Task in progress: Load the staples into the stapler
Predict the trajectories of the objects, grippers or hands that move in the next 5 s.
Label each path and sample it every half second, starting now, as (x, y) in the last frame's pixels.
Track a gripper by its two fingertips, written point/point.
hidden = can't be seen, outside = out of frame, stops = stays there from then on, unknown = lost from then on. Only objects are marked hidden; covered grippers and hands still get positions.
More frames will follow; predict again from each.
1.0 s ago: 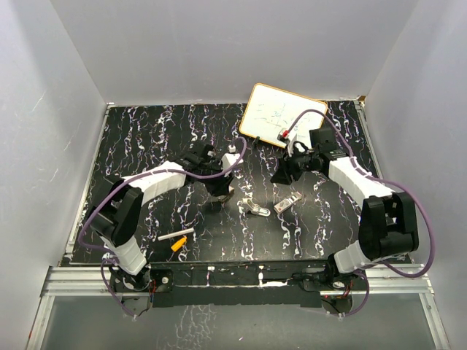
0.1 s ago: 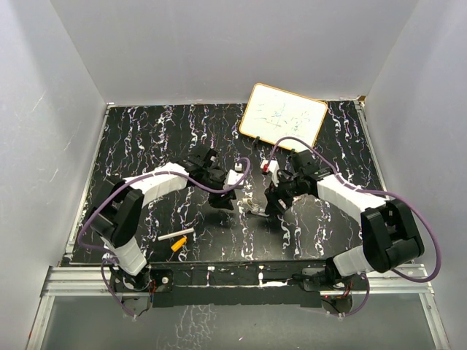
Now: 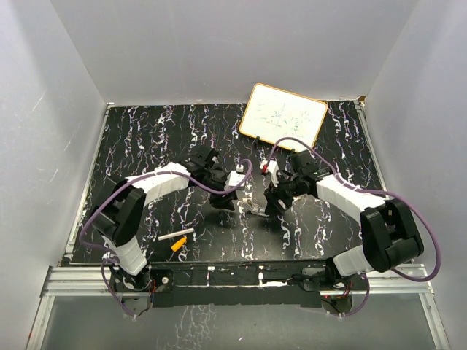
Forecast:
robot's left gripper: (237, 201)/(235, 210) (246, 197)/(245, 205) (250, 201)/(250, 206) (257, 202)/(257, 208) (261, 203)/(260, 209) (265, 204)/(265, 209) (265, 203)/(264, 211) (263, 195)/(263, 211) (253, 190)/(253, 207) (241, 183)/(242, 199) (233, 176)/(236, 193)
robot's right gripper: (265, 212)/(270, 200) (265, 215)/(269, 206) (266, 212)/(268, 208) (265, 212)/(268, 208) (265, 212)/(267, 207) (266, 212)/(269, 204) (269, 207)/(273, 197) (267, 202)/(271, 193) (267, 206)/(270, 202) (267, 201)/(270, 196) (270, 198)/(276, 190)

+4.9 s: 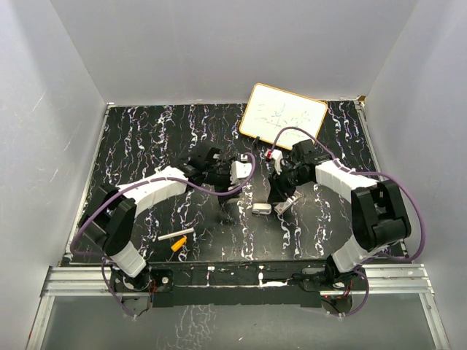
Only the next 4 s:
robot's left gripper: (238, 180)/(239, 196) (202, 148)/(215, 165) (157, 132)/(184, 140) (133, 130)/(163, 134) (120, 134)/(152, 137) stops
robot's right gripper: (268, 201)/(272, 194) (289, 163)/(303, 153) (289, 131)/(316, 123) (315, 115)/(348, 109) (317, 123)/(350, 115) (319, 123)/(352, 115) (320, 125)/(353, 118) stops

